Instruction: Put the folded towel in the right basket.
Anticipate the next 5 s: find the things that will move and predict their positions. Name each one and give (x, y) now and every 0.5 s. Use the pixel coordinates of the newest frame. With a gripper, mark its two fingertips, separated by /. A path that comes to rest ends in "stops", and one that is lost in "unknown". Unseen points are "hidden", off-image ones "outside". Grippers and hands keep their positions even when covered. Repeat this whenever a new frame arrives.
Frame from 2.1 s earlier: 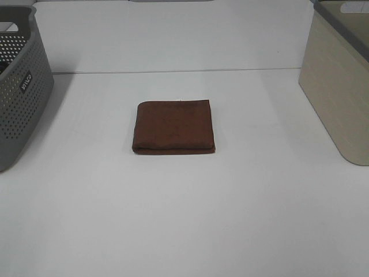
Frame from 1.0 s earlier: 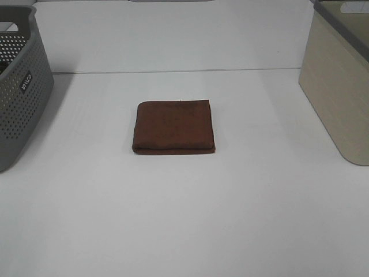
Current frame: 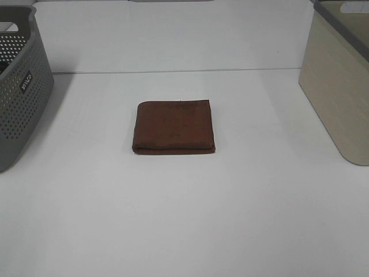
folded brown towel: (174, 127) (174, 127) (174, 127) (174, 127) (174, 127) (174, 127) (174, 127) (174, 127) (174, 127) (174, 127) (202, 92)
black robot gripper: outside outside outside outside outside outside (234, 61)/(263, 68) (214, 100)/(240, 111) (198, 116)/(220, 127) (196, 125)/(207, 126) (206, 81)/(212, 79)

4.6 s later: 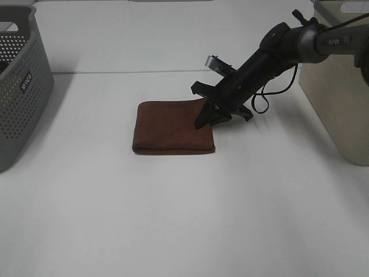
folded brown towel: (174, 127) (209, 84) (279, 25) (346, 25) hidden hidden hidden hidden hidden hidden hidden
black robot gripper: (197, 127)/(205, 126) (208, 69)/(214, 67) outside outside outside outside (356, 9)/(368, 10) outside outside outside outside

